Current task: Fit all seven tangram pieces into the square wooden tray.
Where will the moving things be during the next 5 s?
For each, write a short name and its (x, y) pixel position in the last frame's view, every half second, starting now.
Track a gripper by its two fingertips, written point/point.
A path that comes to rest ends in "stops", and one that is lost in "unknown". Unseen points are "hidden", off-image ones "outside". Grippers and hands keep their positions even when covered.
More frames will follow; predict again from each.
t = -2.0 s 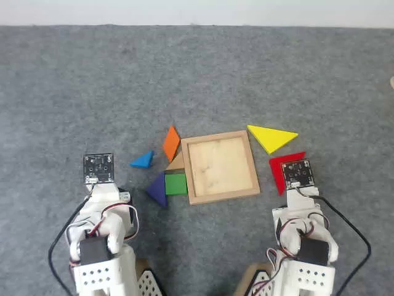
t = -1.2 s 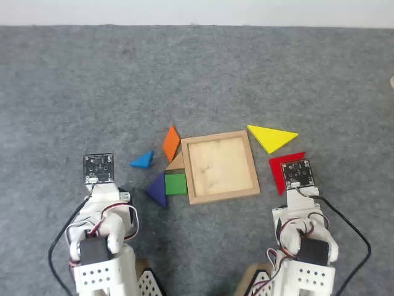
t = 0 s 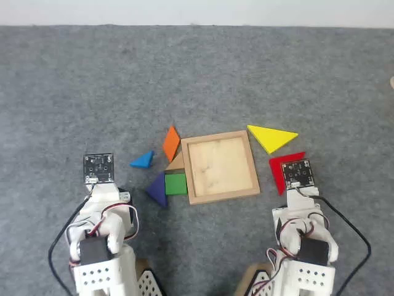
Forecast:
right gripper: (288, 207)/(294, 207) (288, 207)/(294, 207) (288, 207)/(294, 207) (288, 207)/(294, 207) (288, 207)/(294, 207) (288, 207)/(294, 207) (290, 207)/(296, 207) (307, 206)/(314, 204) (291, 166)/(298, 165) (284, 155)/(295, 155) (281, 153)/(297, 153)

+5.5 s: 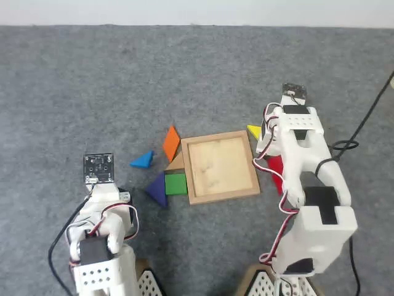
red triangle: (285, 169) (285, 169) (286, 169) (298, 168) (303, 167) (302, 166) (302, 165) (305, 163) (302, 158) (300, 156) (304, 155)
right gripper: (278, 151)/(299, 152) (274, 156)/(299, 157) (269, 174)/(298, 171) (282, 173)/(310, 172) (286, 171)/(315, 172) (285, 169)/(314, 170) (284, 167)/(313, 168) (288, 166)/(316, 168) (282, 152)/(310, 157) (280, 148)/(309, 154) (288, 144)/(315, 153)

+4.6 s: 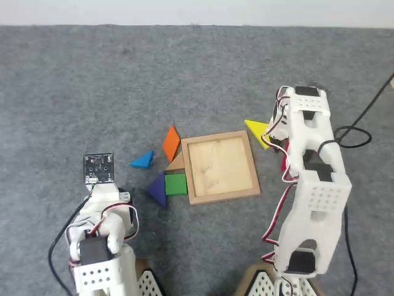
red triangle: (300, 155) (305, 155) (309, 155) (310, 156) (308, 160) (307, 158) (309, 153) (312, 148) (314, 144) stops
right gripper: (280, 148)/(310, 154) (290, 142)/(317, 153) (300, 137)/(324, 152) (301, 136)/(323, 153) (295, 151)/(320, 161) (290, 157)/(318, 160) (294, 148)/(320, 156) (299, 139)/(322, 153) (303, 132)/(324, 150) (306, 132)/(324, 149) (308, 133)/(324, 149)

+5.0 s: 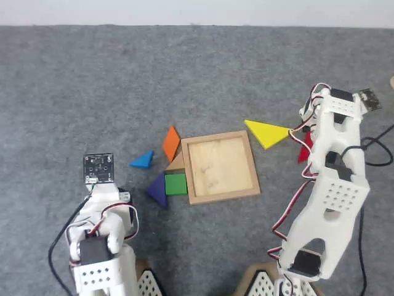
red triangle: (314, 143) (316, 150) (290, 149) (252, 145) (236, 147) (221, 149) (215, 150) stops
right gripper: (308, 133)/(324, 149) (311, 139)/(326, 153) (285, 141)/(300, 150) (246, 144)/(262, 142) (235, 152)/(244, 142) (224, 161)/(226, 142) (230, 162)/(230, 139) (248, 157)/(248, 133) (266, 151)/(267, 127) (270, 149)/(271, 125) (269, 147)/(270, 126)

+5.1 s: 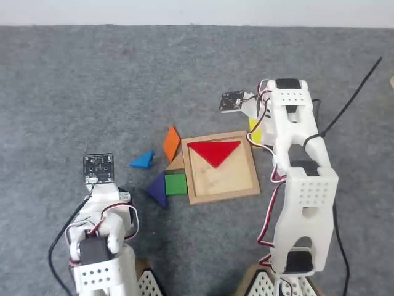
yellow triangle: (264, 135) (263, 138) (265, 137) (281, 136) (286, 135) (287, 134) (289, 134) (285, 135) (249, 133) (216, 157) (209, 181)
right gripper: (268, 146)/(270, 126) (273, 140)/(274, 126) (255, 136)/(262, 125) (275, 138)/(281, 125) (281, 145)/(286, 125) (282, 149)/(286, 126) (281, 148)/(286, 126) (272, 147)/(277, 127) (241, 146)/(242, 126) (221, 165)/(211, 152) (220, 176)/(201, 173)

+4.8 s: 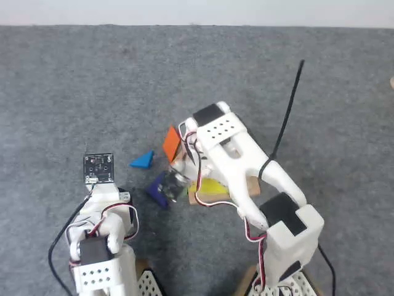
yellow triangle: (211, 181) (207, 181) (206, 183) (204, 184) (204, 184) (200, 183) hidden hidden hidden (202, 178) (201, 172)
right gripper: (220, 178)/(203, 174) (219, 173)/(199, 173) (212, 166)/(205, 161) (206, 159)/(211, 149) (218, 172)/(222, 166) (213, 172)/(217, 166) (201, 178)/(205, 173) (189, 186)/(193, 181) (183, 194)/(187, 189) (191, 188)/(195, 184) (204, 191)/(207, 186)

